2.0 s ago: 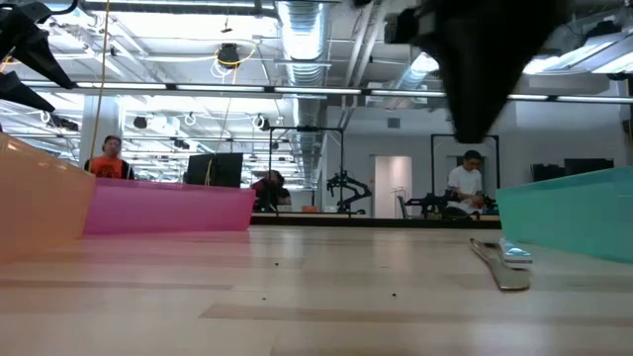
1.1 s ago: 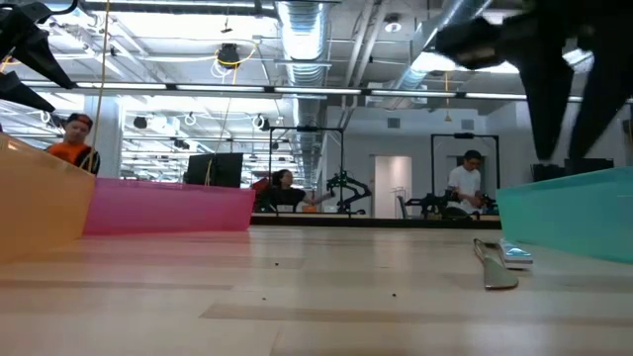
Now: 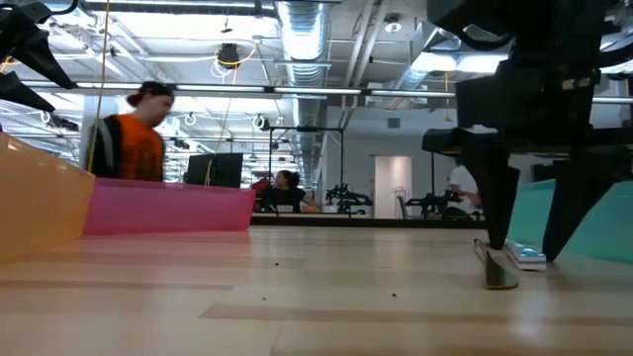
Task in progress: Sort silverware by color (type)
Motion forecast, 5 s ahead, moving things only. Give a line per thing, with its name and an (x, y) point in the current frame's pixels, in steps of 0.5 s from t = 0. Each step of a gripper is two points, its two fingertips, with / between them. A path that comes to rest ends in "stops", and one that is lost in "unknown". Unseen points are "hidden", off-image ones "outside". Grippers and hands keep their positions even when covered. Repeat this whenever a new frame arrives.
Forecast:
silver knife: (524, 255) (524, 256) (524, 253) (447, 193) (335, 113) hidden hidden hidden hidden hidden hidden
gold knife: (494, 267) (494, 267) (442, 249) stops
robot's right gripper: (552, 264)/(499, 251) (535, 275)/(509, 266) (525, 266)/(520, 264) (416, 189)/(413, 189) (289, 67)/(289, 70) outside outside outside outside outside outside

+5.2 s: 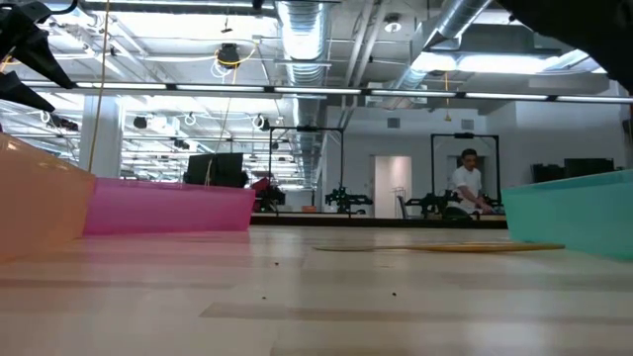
silver knife: hidden (2, 120) (9, 112) (12, 111) hidden hidden hidden hidden hidden hidden hidden
robot's right gripper: outside outside outside outside outside outside outside outside outside outside (245, 44)/(244, 50)

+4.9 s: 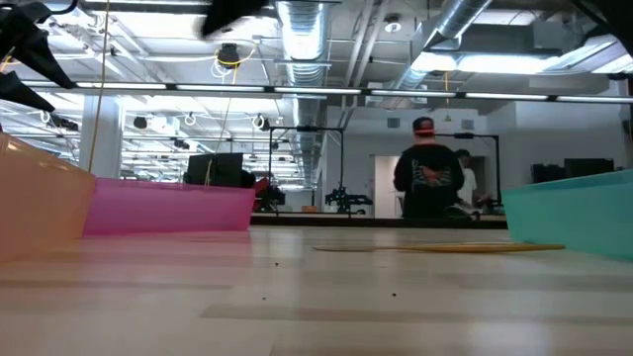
gold knife: (445, 248) (445, 248) (445, 248) (450, 248) (464, 246) (478, 245) (487, 245) (492, 245) stops
robot's right gripper: (197, 30)/(199, 36) (374, 86)/(364, 91) (473, 130)/(459, 134) (462, 215)/(451, 214) (460, 233)/(445, 229) (485, 280)/(468, 272) (460, 271)/(460, 271) (436, 171)/(438, 172) (476, 174)/(482, 173) (463, 224)/(479, 224) (467, 254)/(483, 251)

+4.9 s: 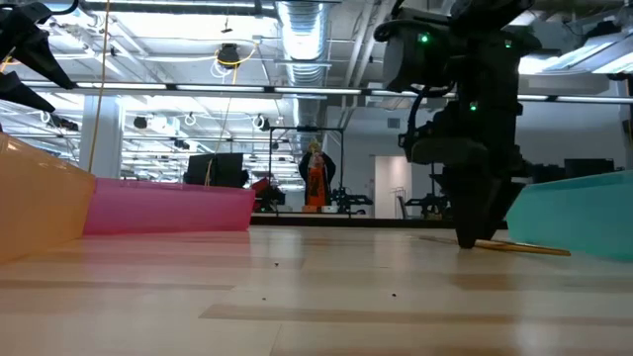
gold knife: (500, 246) (479, 247) (462, 247) (459, 246) (458, 246) (422, 246) (378, 246) (333, 246) (324, 246) stops
robot's right gripper: (467, 254)/(485, 251) (478, 253)/(479, 253) (400, 220)/(401, 220) (360, 178)/(363, 179) (422, 233)/(433, 232) (466, 275)/(469, 272) (400, 237)/(400, 237) (340, 181)/(343, 183) (354, 207)/(367, 210) (344, 202)/(358, 205) (342, 201)/(357, 205)

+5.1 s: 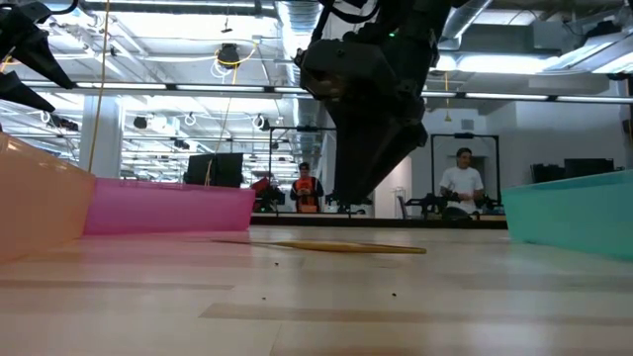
gold knife: (324, 246) (324, 246) (324, 246) (324, 246) (324, 246) (324, 245) (324, 244) (313, 232) (259, 180) (206, 129) (201, 115)
robot's right gripper: (341, 201)/(356, 204) (316, 180)/(332, 179) (264, 152)/(284, 157) (268, 174)/(284, 177) (308, 220)/(320, 221) (345, 261)/(357, 259) (365, 275)/(366, 275) (337, 237)/(339, 238) (291, 186)/(293, 187) (228, 130)/(230, 131) (215, 104)/(217, 105)

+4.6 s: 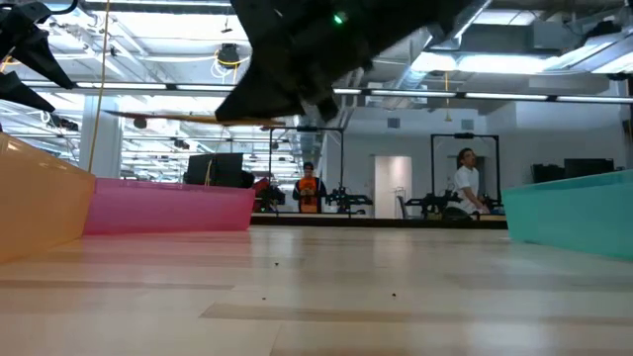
gold knife: (195, 119) (203, 114) (208, 116) (203, 144) (196, 169) (197, 181) hidden hidden hidden hidden hidden
robot's right gripper: (221, 121)/(223, 122) (217, 107)/(219, 108) (234, 114)/(236, 115) (214, 148)/(215, 148) (204, 168)/(205, 168) (204, 185)/(206, 184) (203, 183)/(207, 183) (196, 128)/(205, 131) outside/(250, 4) outside outside

